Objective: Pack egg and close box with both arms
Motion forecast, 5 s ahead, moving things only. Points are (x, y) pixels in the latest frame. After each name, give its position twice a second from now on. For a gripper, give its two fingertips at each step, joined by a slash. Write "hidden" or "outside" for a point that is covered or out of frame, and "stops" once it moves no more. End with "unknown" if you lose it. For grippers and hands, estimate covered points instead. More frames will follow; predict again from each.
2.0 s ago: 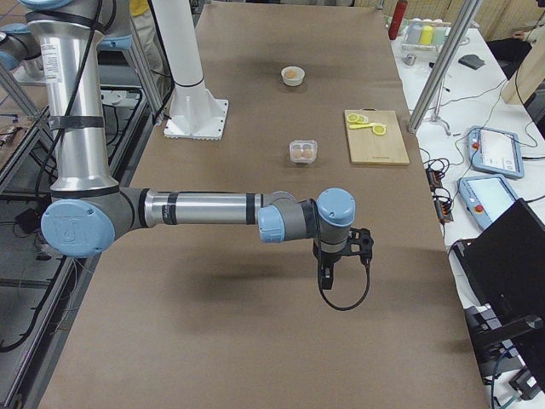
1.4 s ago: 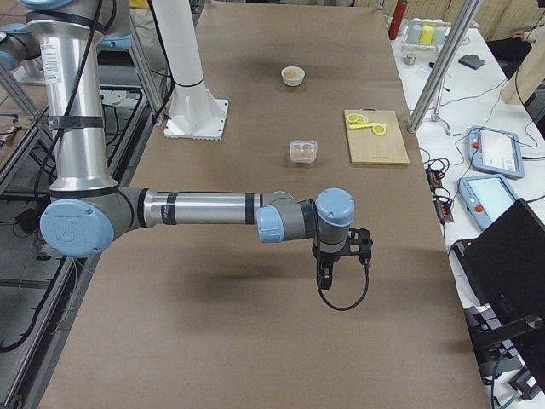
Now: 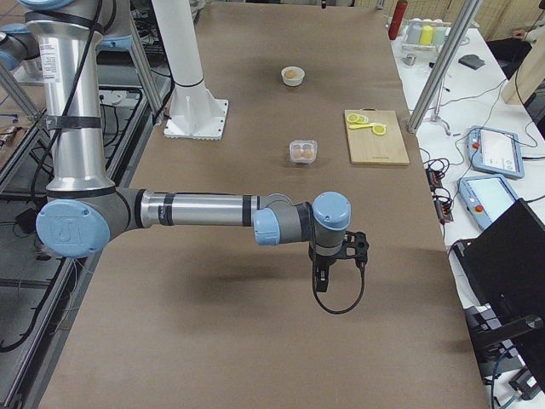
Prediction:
robot's left gripper: outside/(319, 5) (318, 19)/(319, 25) (315, 33)/(317, 40) (310, 46)/(313, 53) (304, 51)/(308, 57) (299, 54)/(302, 61) (292, 62)/(296, 69) (290, 65)/(294, 74) stops

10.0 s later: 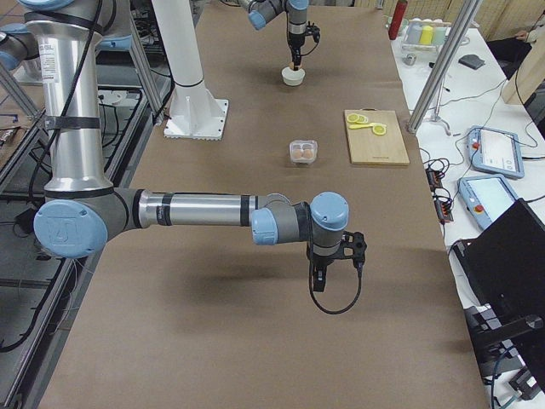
brown egg: (295, 66) (300, 73) (305, 80) (310, 87) (312, 97) (309, 107) (306, 117) (304, 125) (301, 132) (301, 136) (300, 137)
robot's left gripper: (292, 64)/(294, 69) (296, 69)/(298, 75) (302, 77)/(303, 82) (307, 86)/(309, 91) (309, 96)/(310, 100) (306, 106)/(307, 110) (304, 116)/(304, 119) (301, 125)/(301, 128) (299, 133)/(299, 136) (299, 136)/(298, 140) (299, 137)/(297, 141)

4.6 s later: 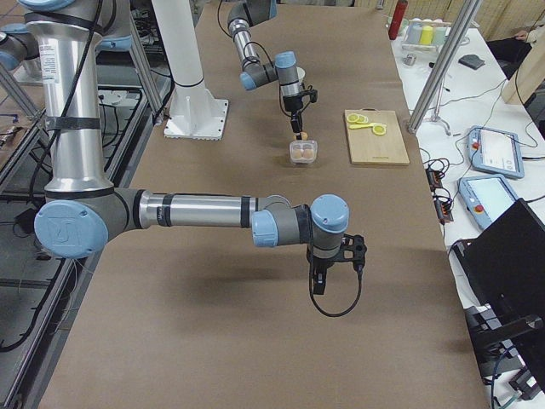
brown egg: (301, 136) (300, 137) (300, 138) (300, 138) (300, 140) (299, 145) stops
robot's left gripper: (299, 136)/(298, 140) (299, 137)/(297, 141) (298, 138)/(296, 142) (298, 138)/(297, 142) (299, 138)/(297, 143) (299, 137)/(297, 143) (301, 134)/(298, 141) (307, 119)/(304, 126) (313, 101)/(310, 108) (320, 77)/(316, 83) (319, 52)/(315, 59)
robot's right gripper: (318, 262)/(317, 291) (318, 262)/(317, 291) (318, 262)/(317, 291) (319, 261)/(318, 290) (319, 261)/(319, 290) (321, 260)/(321, 288) (321, 259)/(321, 288) (322, 259)/(322, 287) (324, 257)/(324, 285) stops

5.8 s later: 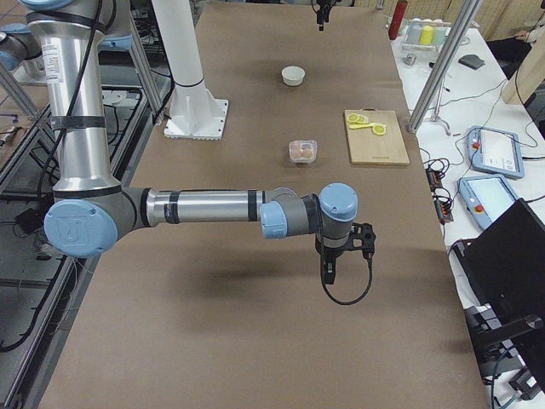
robot's left gripper: (322, 21)/(318, 29) (322, 7)/(316, 16) (313, 6)/(308, 14) (309, 9)/(304, 16) (308, 8)/(303, 15) (306, 6)/(301, 12) (307, 2)/(302, 6) outside/(303, 4) stops
robot's right gripper: (326, 252)/(327, 281) (326, 248)/(327, 277) (325, 247)/(326, 276) (323, 240)/(324, 268) (320, 209)/(322, 236) (316, 193)/(318, 220) (310, 186)/(315, 211) (313, 179)/(317, 201) (324, 167)/(327, 183) (327, 154)/(328, 161) (321, 160)/(321, 163)

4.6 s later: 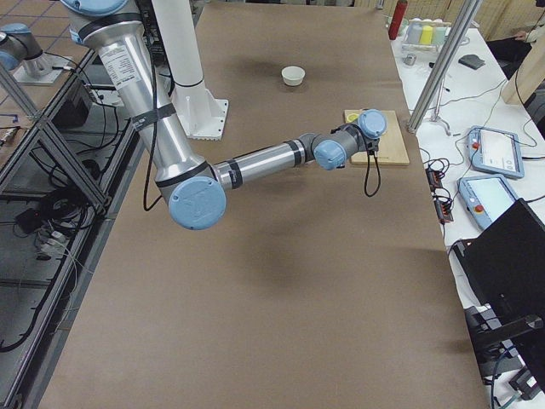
robot's right gripper: (327, 154)/(328, 161) (320, 160)/(321, 163) (312, 161)/(312, 162) (308, 158)/(309, 159) (308, 151)/(308, 152) (311, 145)/(311, 146) (312, 142)/(312, 143) (320, 145)/(321, 148) (328, 158)/(329, 170) (334, 179)/(337, 203) (336, 211)/(339, 237)

